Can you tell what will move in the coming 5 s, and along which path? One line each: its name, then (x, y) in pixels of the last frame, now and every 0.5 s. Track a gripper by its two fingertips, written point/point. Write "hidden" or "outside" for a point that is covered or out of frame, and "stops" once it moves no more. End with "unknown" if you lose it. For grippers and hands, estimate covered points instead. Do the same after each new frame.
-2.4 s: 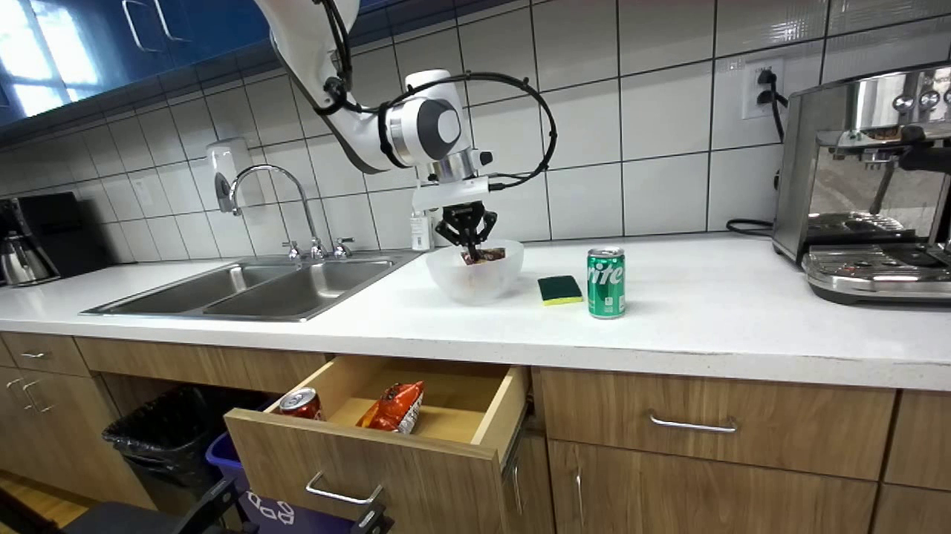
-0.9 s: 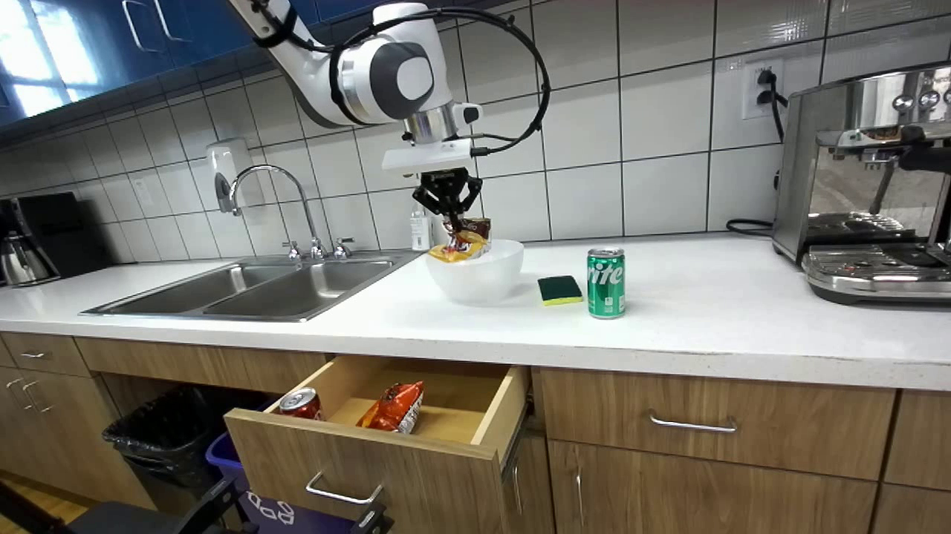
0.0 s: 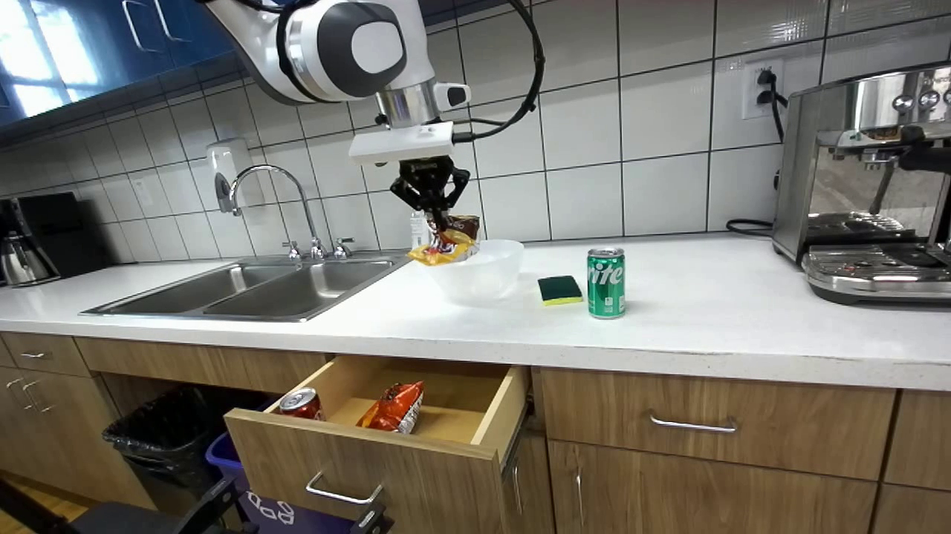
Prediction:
yellow and brown chip bag: (447, 242) (434, 254) (423, 276) (418, 302) (421, 327) (424, 351) (428, 370) (432, 382) (436, 392) (438, 405) (435, 426)
gripper: (444, 229)/(443, 229) (429, 239)/(428, 239) (418, 261)/(417, 261) (413, 286)/(412, 286) (415, 313)/(414, 313) (418, 336)/(418, 336) (423, 354)/(422, 354) (427, 368)/(426, 368) (436, 377)/(435, 377) (442, 380)/(432, 382) (457, 373)/(417, 382)

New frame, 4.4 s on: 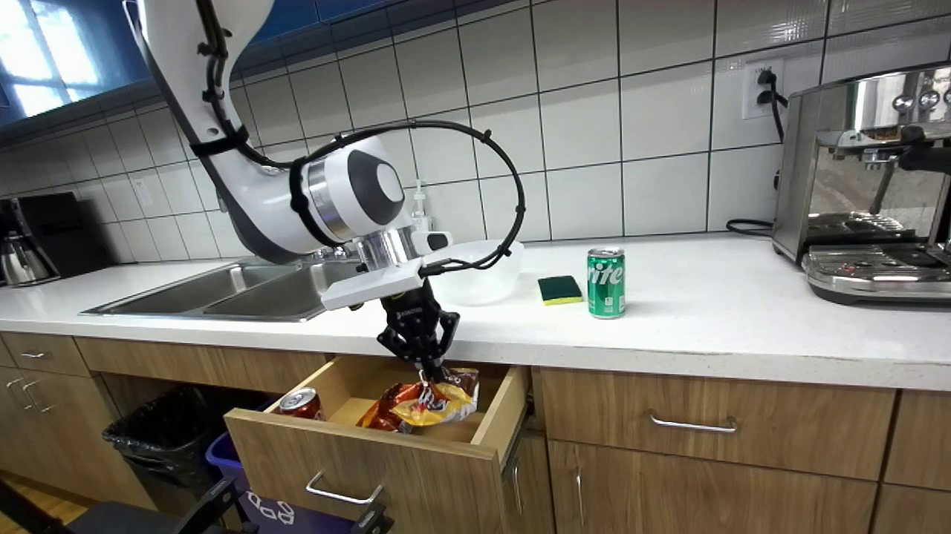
yellow and brown chip bag: (438, 399) (435, 426) stops
gripper: (439, 381)/(434, 382) (454, 375)/(420, 382) (458, 374)/(405, 385) (443, 386)/(388, 395) (418, 398)/(360, 402) (401, 407)/(338, 412) (386, 423)/(320, 428) (378, 435)/(308, 442) (377, 438)/(306, 447) (374, 452)/(303, 460) (376, 459)/(308, 467)

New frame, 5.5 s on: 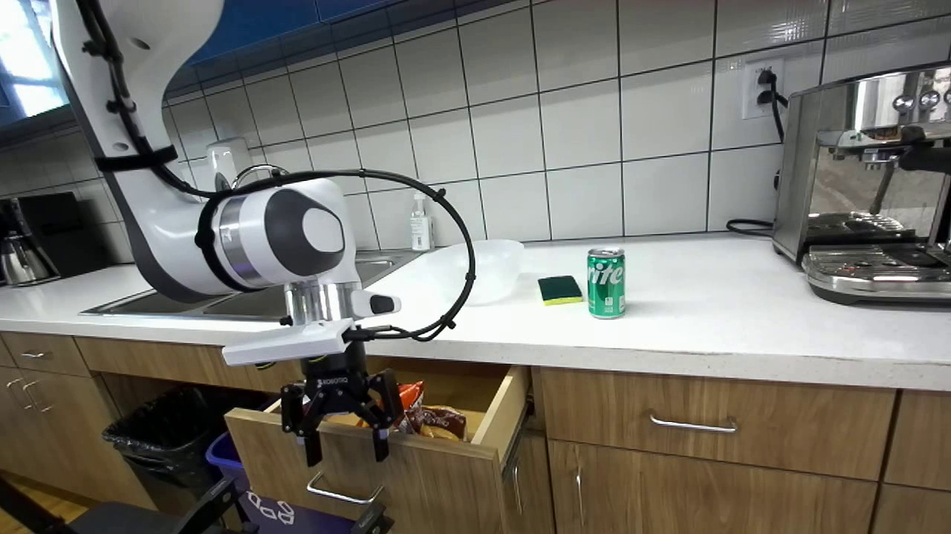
yellow and brown chip bag: (435, 426) (439, 421) (443, 415) (447, 409) (450, 405) (454, 400) (458, 395) (461, 390) (464, 386) hidden hidden
wooden drawer: (386, 438) (390, 434) (395, 429) (400, 424) (404, 420) (409, 415) (413, 410) (417, 406) (422, 402) (426, 398) (428, 396)
red-orange chip bag: (392, 411) (396, 408) (401, 402) (406, 397) (410, 393) (415, 388) (419, 384) (423, 381) hidden hidden hidden
red soda can: (305, 415) (310, 412) (316, 405) (324, 400) (329, 396) (336, 391) (341, 387) (346, 383) hidden hidden hidden
gripper: (381, 457)/(317, 463) (386, 452)/(325, 456) (394, 442)/(335, 445) (402, 431)/(346, 434) (406, 426)/(351, 429) (412, 418)/(361, 420) (415, 414)/(366, 416) (418, 409)/(371, 411) (424, 402)/(378, 404) (429, 395)/(384, 397) (431, 394)/(387, 395)

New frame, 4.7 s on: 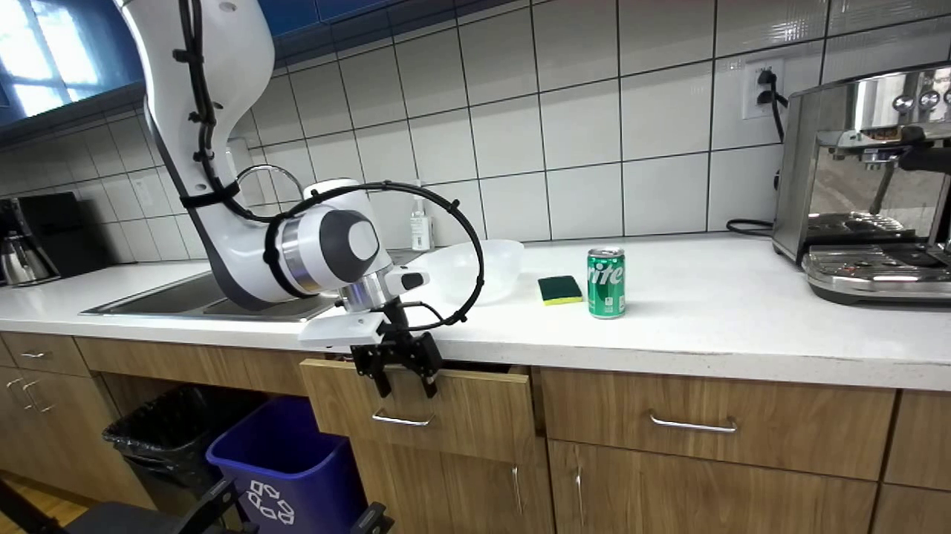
gripper: (431, 394)/(386, 395) (431, 395)/(387, 395) (431, 395)/(387, 395) (430, 396)/(387, 395) (430, 396)/(387, 395) (430, 396)/(387, 395) (430, 396)/(387, 395) (431, 394)/(386, 395) (431, 393)/(386, 394) (436, 372)/(389, 375) (444, 332)/(397, 336)

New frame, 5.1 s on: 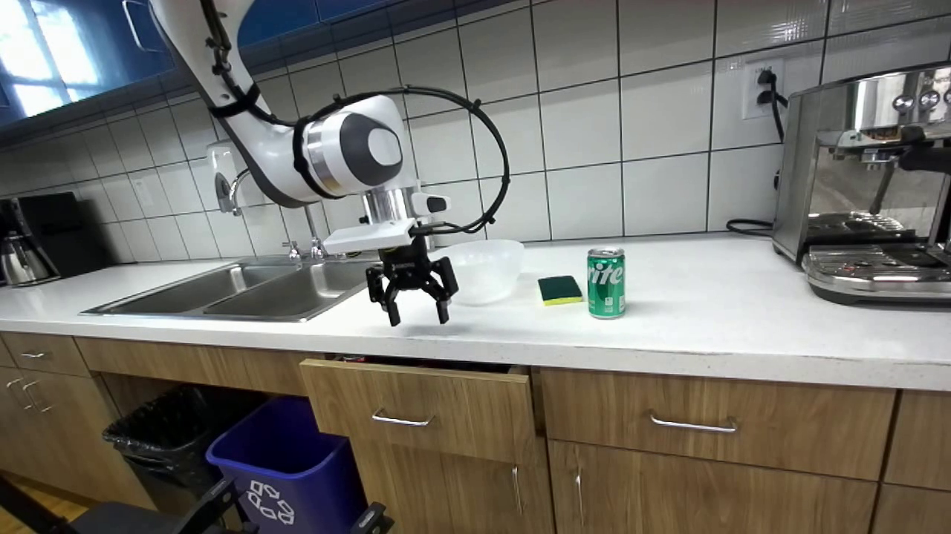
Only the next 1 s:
gripper: (444, 323)/(398, 326) (439, 302)/(393, 305) (438, 287)/(392, 291)

